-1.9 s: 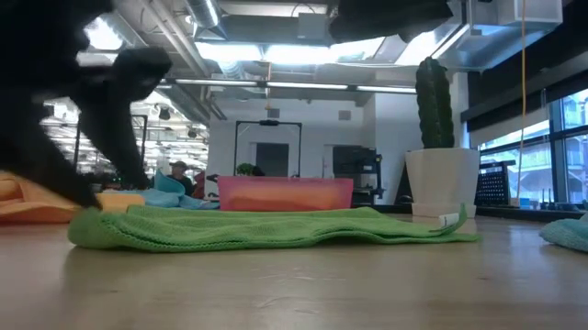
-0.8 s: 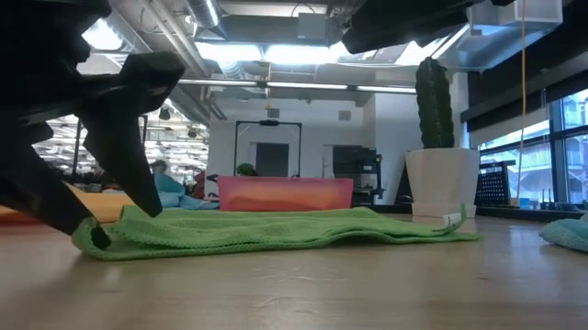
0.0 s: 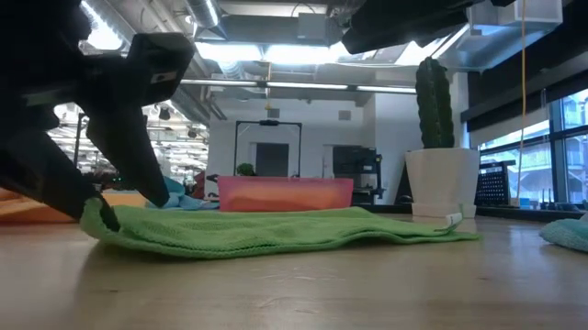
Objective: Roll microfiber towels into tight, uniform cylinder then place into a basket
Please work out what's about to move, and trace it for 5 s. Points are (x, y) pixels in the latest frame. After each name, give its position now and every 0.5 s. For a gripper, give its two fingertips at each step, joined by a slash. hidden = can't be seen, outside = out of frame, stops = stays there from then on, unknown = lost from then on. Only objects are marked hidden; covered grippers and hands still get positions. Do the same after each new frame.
green microfiber towel: (259, 230) (254, 233) (251, 233) (256, 233) (258, 232) (258, 231) (255, 232) (253, 233) (250, 234) (251, 234) (231, 234)
robot's left gripper: (162, 204)/(122, 228) (153, 215)/(136, 225) (162, 229)/(128, 252) (171, 225)/(134, 251) (163, 231)/(135, 251) (177, 217)/(153, 235) (180, 186)/(157, 203) (163, 220)/(149, 229) (138, 224)/(105, 243) (175, 222)/(151, 238) (162, 226)/(160, 226)

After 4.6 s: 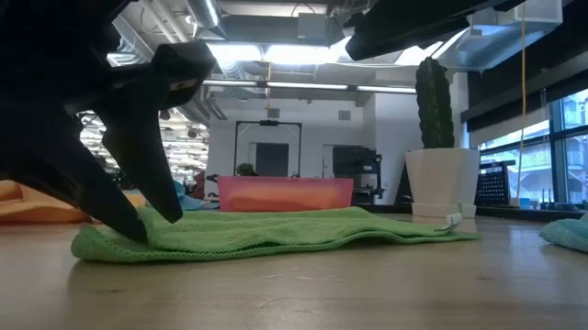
green microfiber towel: (252, 234) (226, 234) (200, 234) (175, 234) (175, 235) (174, 235) (173, 235) (162, 236) (157, 239) (160, 246) (164, 253)
robot's left gripper: (177, 220)/(152, 236) (161, 216)/(161, 216) (82, 136)/(82, 136) (57, 142)/(57, 142) (63, 142)/(63, 142) (65, 143)/(65, 143) (66, 143)/(66, 143) outside outside outside outside
robot's right gripper: (364, 39)/(354, 52) (364, 39)/(354, 53) (366, 41)/(355, 55) (420, 130)/(408, 129) (487, 246)/(487, 246) (468, 240)/(468, 239) (460, 246)/(460, 246) (461, 251)/(461, 251) (461, 254)/(461, 253) (461, 254)/(460, 254) (463, 215)/(462, 215)

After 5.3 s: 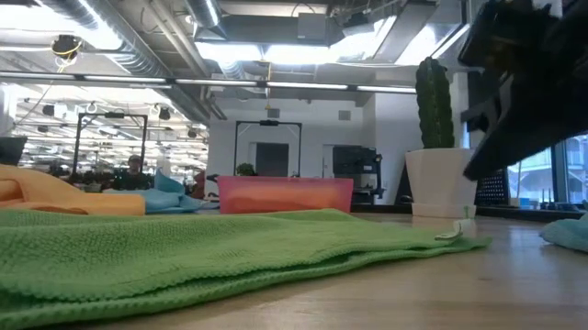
robot's left gripper: outside outside outside (196, 34)/(191, 17) (219, 10)/outside (254, 13)/outside (261, 24)/(262, 8) (264, 20)/(266, 4) (243, 105)/(247, 95) (233, 162)/(237, 155) (289, 63)/(293, 51)
robot's right gripper: (470, 177)/(470, 177) (435, 58)/(434, 58) (391, 12)/(390, 13) (337, 13)/(337, 14) (328, 14)/(327, 15) (343, 2)/(342, 2) (361, 56)/(361, 57) (404, 169)/(403, 169) (416, 193)/(416, 193) (420, 172)/(419, 173) (486, 233)/(485, 234)

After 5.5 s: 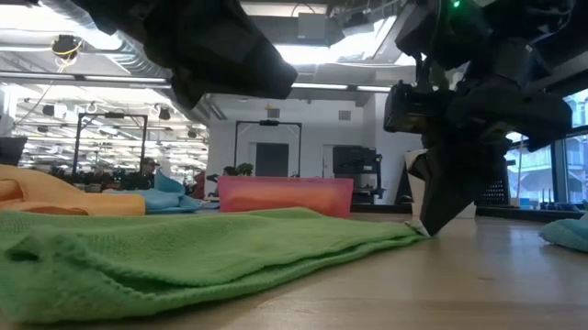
green microfiber towel: (173, 256) (173, 256) (178, 256) (202, 256) (224, 256) (239, 257) stops
robot's left gripper: (289, 91)/(294, 81) (289, 94)/(293, 85) (289, 95)/(293, 86) (289, 94)/(293, 85) (285, 88)/(290, 77) (282, 36)/(286, 17) (282, 14)/outside (286, 31)/(292, 8) (302, 63)/(310, 40) (329, 127)/(338, 108) (349, 52)/(355, 25)
robot's right gripper: (428, 238)/(428, 238) (430, 240)/(430, 240) (431, 240)/(431, 240) (433, 241)/(433, 241) (500, 239)/(499, 240) (458, 183)/(457, 183) (438, 144)/(437, 144) (447, 133)/(445, 133) (446, 93)/(444, 94) (459, 98)/(457, 99) (471, 119)/(469, 120)

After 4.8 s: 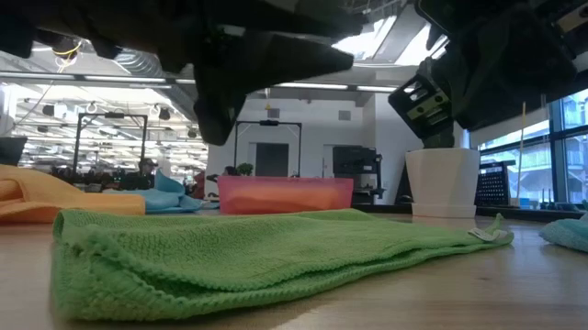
green microfiber towel: (239, 257) (239, 257) (239, 257) (240, 258) (244, 261) (249, 257) (255, 253) stops
robot's left gripper: (352, 57)/(359, 32) (349, 54)/(356, 28) (346, 98)/(353, 81) (310, 225)/(318, 219) (317, 222)/(325, 216) (436, 43)/(448, 21) (437, 28)/(449, 7) (430, 46)/(442, 29) (428, 52)/(439, 35) (428, 46)/(440, 28) (428, 46)/(440, 29)
robot's right gripper: (471, 119)/(469, 120) (470, 117)/(468, 118) (507, 153)/(505, 154) (488, 245)/(487, 245) (452, 243)/(451, 243) (406, 227)/(406, 227) (411, 229)/(411, 229) (449, 233)/(449, 233) (466, 227)/(465, 227) (468, 204)/(468, 204) (456, 121)/(449, 122)

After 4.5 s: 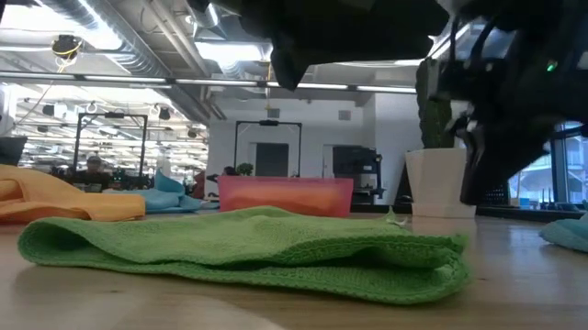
robot's left gripper: (428, 46)/(440, 28) (428, 46)/(440, 29) outside outside outside outside outside outside outside outside outside
robot's right gripper: (468, 204)/(468, 204) (456, 121)/(449, 122) (498, 123)/(438, 125) (535, 97)/(459, 119) (521, 27)/(451, 72) (547, 16)/(470, 67) (534, 22)/(464, 69) (526, 21)/(462, 72) (521, 32)/(459, 77) (509, 49)/(448, 82) (552, 112)/(450, 130)

